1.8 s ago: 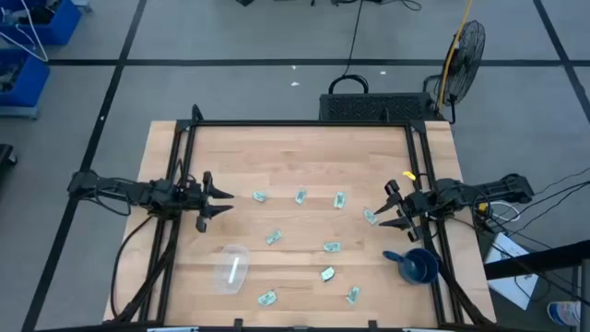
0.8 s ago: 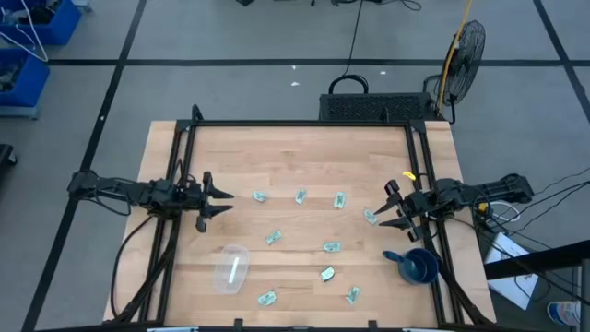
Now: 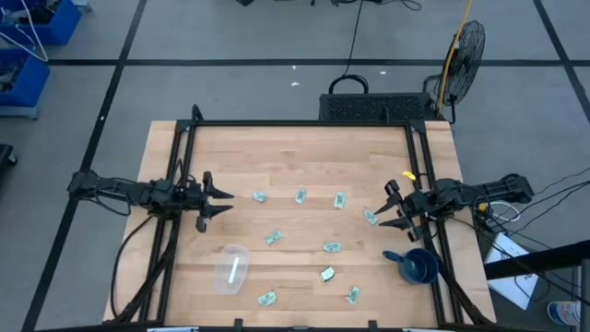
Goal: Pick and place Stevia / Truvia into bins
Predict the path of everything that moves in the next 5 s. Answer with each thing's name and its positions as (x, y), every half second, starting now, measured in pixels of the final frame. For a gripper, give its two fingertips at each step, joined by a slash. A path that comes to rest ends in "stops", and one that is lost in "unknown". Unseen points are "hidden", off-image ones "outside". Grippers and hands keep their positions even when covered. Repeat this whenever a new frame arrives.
robot's left gripper: (234, 198)/(233, 207) (234, 197)/(233, 207) (234, 198)/(233, 207) (234, 196)/(233, 206) (234, 196)/(233, 206) (233, 193)/(233, 202) (243, 177)/(246, 187) (248, 182)/(251, 191) stops
robot's right gripper: (380, 224)/(375, 215) (380, 224)/(375, 215) (380, 224)/(375, 215) (380, 224)/(375, 215) (380, 224)/(375, 214) (378, 199)/(376, 190) (349, 194)/(351, 186) (348, 218)/(349, 210) (338, 219)/(339, 211) (357, 212)/(360, 205) (368, 215)/(371, 208)

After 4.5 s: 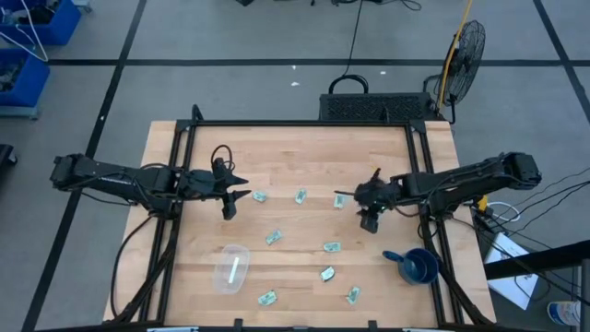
green sweetener packet: hidden hidden hidden (352, 219) (311, 231) (270, 243) (237, 254) (238, 259) stops
robot's left gripper: (249, 182)/(251, 190) (249, 181)/(252, 190) (249, 181)/(251, 190) (250, 180)/(253, 189) (248, 171)/(251, 179) (247, 171)/(250, 179) (247, 172)/(250, 180) (249, 176)/(251, 185) (252, 172)/(254, 180) (251, 171)/(255, 179) (259, 199)/(262, 207)
robot's right gripper: (357, 212)/(360, 205) (368, 215)/(371, 208) (367, 213)/(369, 209) (342, 212)/(342, 212) (274, 240)/(274, 240) (238, 252)/(238, 252) (239, 253)/(238, 248) (254, 250)/(251, 242) (308, 225)/(307, 217) (335, 202)/(336, 194) (339, 199)/(340, 191)

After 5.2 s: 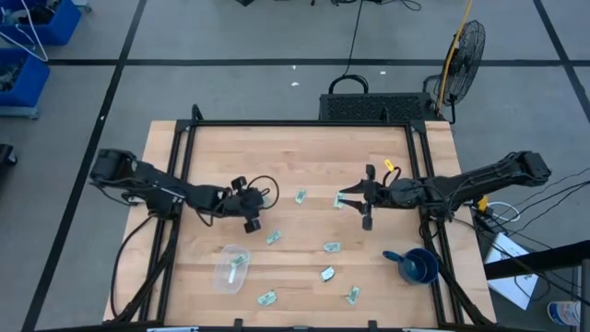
green sweetener packet: (264, 199) hidden hidden hidden hidden hidden hidden (239, 270) stops
robot's left gripper: (261, 198)/(263, 207) (262, 197)/(264, 205) (264, 202)/(264, 202) (260, 256)/(260, 256) (234, 275)/(234, 275) (235, 271)/(235, 271) (244, 261)/(246, 268) (259, 249)/(261, 256) (268, 221)/(271, 227) stops

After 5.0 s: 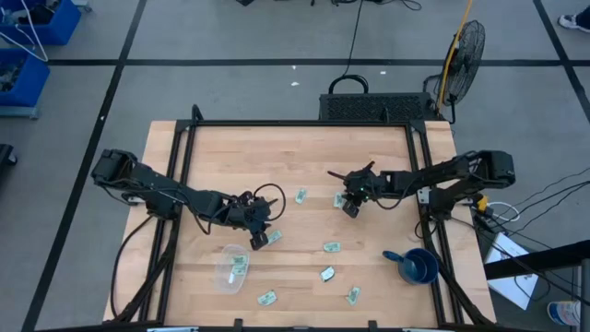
green sweetener packet: (339, 200) (336, 200) (327, 202) (319, 204) (313, 205) (312, 202) (310, 200) (301, 202) hidden hidden hidden
robot's left gripper: (268, 218)/(271, 225) (270, 217)/(272, 223) (287, 210)/(290, 217) (304, 206)/(306, 212) (308, 200)/(310, 206) (308, 197)/(311, 203) (309, 200)/(310, 201) (302, 201)/(302, 201) (245, 247)/(245, 247) (230, 277)/(230, 277) (231, 277)/(232, 280)
robot's right gripper: (342, 196)/(344, 192) (336, 194)/(336, 194) (318, 196)/(318, 196) (316, 197)/(316, 197) (316, 197)/(316, 197) (315, 197)/(315, 197) (315, 196)/(315, 196) (314, 199)/(315, 193) (315, 201)/(316, 193) (315, 198)/(316, 190) (314, 195)/(316, 187)

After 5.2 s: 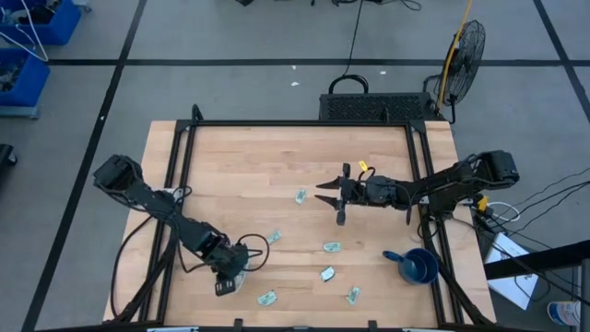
robot's left gripper: (232, 275)/(232, 280) (234, 251)/(236, 255) (262, 208)/(264, 213) (267, 199)/(269, 204) (267, 199)/(269, 204) (267, 199)/(269, 204) (267, 199)/(269, 204) (267, 204)/(269, 209) (266, 213)/(267, 218) stops
robot's right gripper: (314, 195)/(315, 187) (310, 203)/(311, 195) (307, 205)/(308, 197) (304, 191)/(307, 185) (303, 192)/(306, 185) (301, 196)/(304, 190) (300, 196)/(302, 191) (297, 199)/(297, 199) (293, 204)/(293, 204) (292, 203)/(293, 195) (292, 198)/(294, 192)

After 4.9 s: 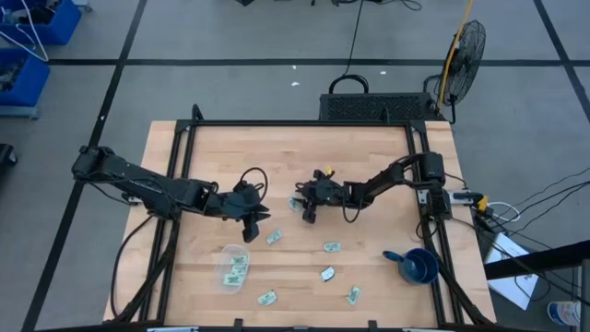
green sweetener packet: (294, 204) (293, 204) (290, 206) (287, 210) (288, 216) (287, 222) (285, 223) (285, 222) (285, 221) (277, 232) (265, 247)
robot's left gripper: (269, 210)/(270, 215) (269, 209)/(271, 215) (269, 212)/(271, 216) (283, 220)/(284, 225) (280, 218)/(281, 224) (284, 214)/(286, 227) (287, 219)/(288, 232) (288, 217)/(289, 225) (289, 222)/(289, 223) (283, 228)/(283, 228) (255, 259)/(255, 259)
robot's right gripper: (293, 197)/(295, 191) (289, 201)/(290, 196) (285, 202)/(285, 202) (286, 206)/(286, 206) (286, 212)/(286, 212) (286, 219)/(286, 219) (284, 221)/(284, 220) (283, 220)/(283, 220) (283, 220)/(283, 220) stops

